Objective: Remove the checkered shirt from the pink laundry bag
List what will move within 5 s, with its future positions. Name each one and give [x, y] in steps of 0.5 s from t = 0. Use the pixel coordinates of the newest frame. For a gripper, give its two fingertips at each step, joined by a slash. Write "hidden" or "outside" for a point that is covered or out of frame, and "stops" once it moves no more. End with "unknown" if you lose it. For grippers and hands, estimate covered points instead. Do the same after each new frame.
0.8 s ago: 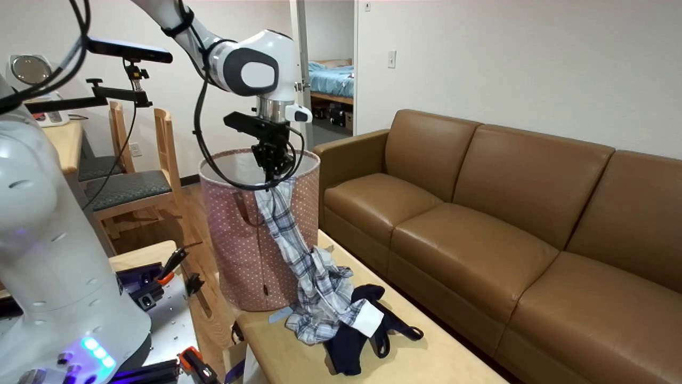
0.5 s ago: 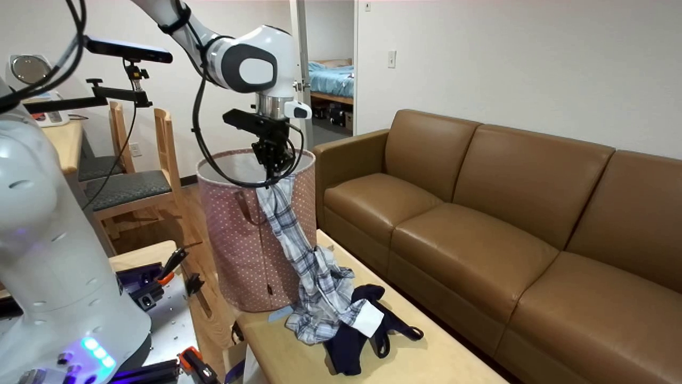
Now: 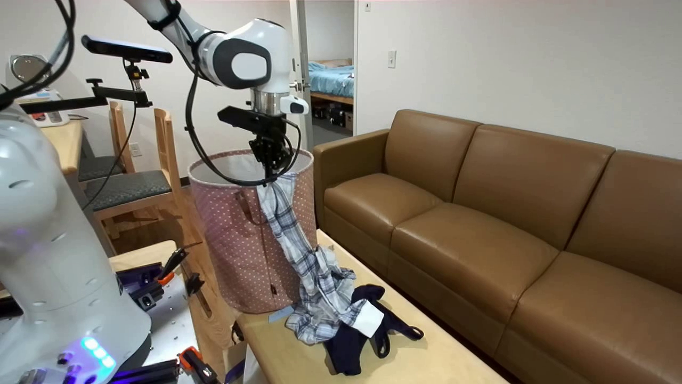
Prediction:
checkered shirt: [312, 270] [312, 269] [312, 269] [312, 269] [313, 269] [313, 269] [314, 268] [316, 268] [320, 273] [323, 286] [326, 299]
gripper: [273, 181]/[270, 179] [277, 171]/[274, 170] [282, 173]/[270, 169] [292, 178]/[270, 169] [287, 182]/[273, 177] [281, 181]/[279, 180] [282, 179]/[281, 179] [290, 172]/[289, 171] [307, 184]/[305, 183] [319, 218]/[317, 217] [326, 242]/[325, 241]

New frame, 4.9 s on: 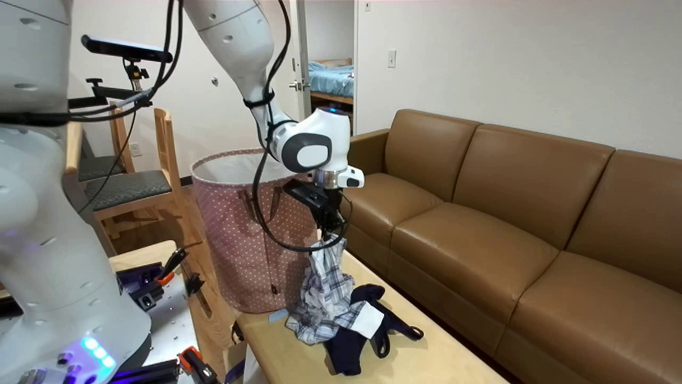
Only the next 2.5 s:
gripper: [326, 239]/[325, 238] [314, 266]/[313, 265] [318, 277]/[313, 273] [337, 263]/[320, 252] [336, 213]/[310, 201] [337, 180]/[311, 171]

